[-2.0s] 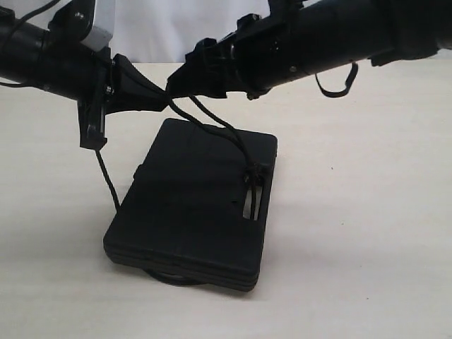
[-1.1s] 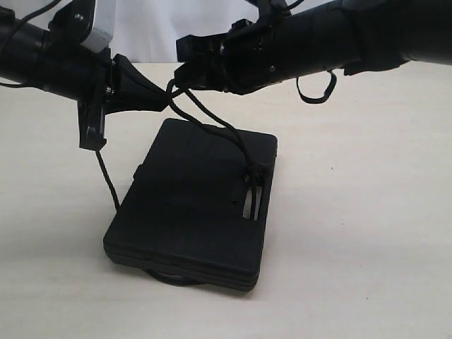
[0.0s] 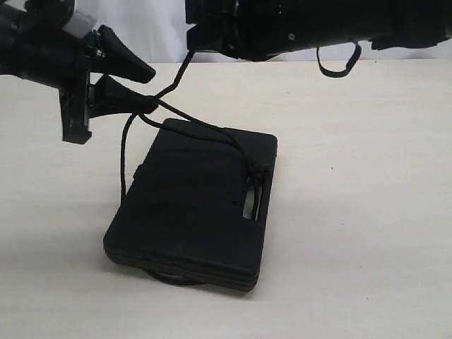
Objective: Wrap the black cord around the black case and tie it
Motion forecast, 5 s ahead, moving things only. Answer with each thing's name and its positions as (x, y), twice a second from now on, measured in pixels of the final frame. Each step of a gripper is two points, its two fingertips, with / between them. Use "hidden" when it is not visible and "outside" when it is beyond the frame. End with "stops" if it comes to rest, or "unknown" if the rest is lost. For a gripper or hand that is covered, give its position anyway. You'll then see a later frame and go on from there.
black plastic case: (193, 203) (193, 203) (193, 203) (193, 203) (193, 203) (198, 203) (202, 202) (210, 198) (227, 191) (238, 185) (245, 181)
black cord: (179, 153) (179, 153) (177, 155) (175, 154) (175, 154) (174, 153) (166, 134) (154, 135) (150, 139) (148, 151) (152, 158)
robot's left gripper: (153, 78)/(156, 109) (168, 71)/(175, 94) (177, 69)/(177, 70) (174, 67)/(175, 68) (177, 68)/(178, 69) (169, 65)/(170, 66) (133, 16)/(134, 17) outside outside outside outside
robot's right gripper: (191, 40)/(194, 40) (189, 38)/(192, 39) (193, 37)/(228, 43) (276, 171)/(315, 166) (255, 197)/(292, 197) (259, 199)/(278, 200) (260, 193)/(273, 195) (262, 182)/(275, 184) (291, 175)/(303, 178) (292, 172)/(304, 174) (302, 174)/(313, 176)

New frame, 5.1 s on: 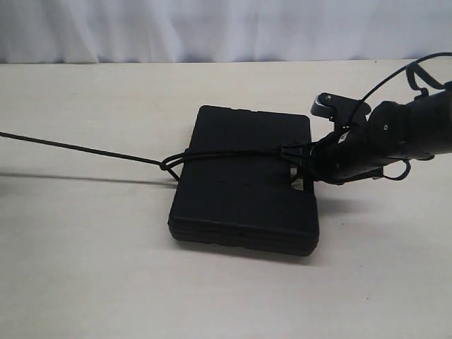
black plastic case: (246, 181) (251, 179) (231, 174) (210, 172) stops
black cord: (153, 158) (157, 161) (147, 161) (140, 162) stops
robot's left gripper: outside outside (40, 49)/(75, 68) (75, 29)/(76, 30) (231, 131)/(231, 131) (93, 167)/(94, 167) outside outside outside stops
robot's right gripper: (302, 173)/(313, 176) (304, 171)/(315, 173) (287, 162)/(298, 164) (257, 152)/(293, 149) (348, 158)/(351, 157) (405, 177)/(409, 176) (429, 176)/(433, 174) (444, 225)/(448, 224) outside stops

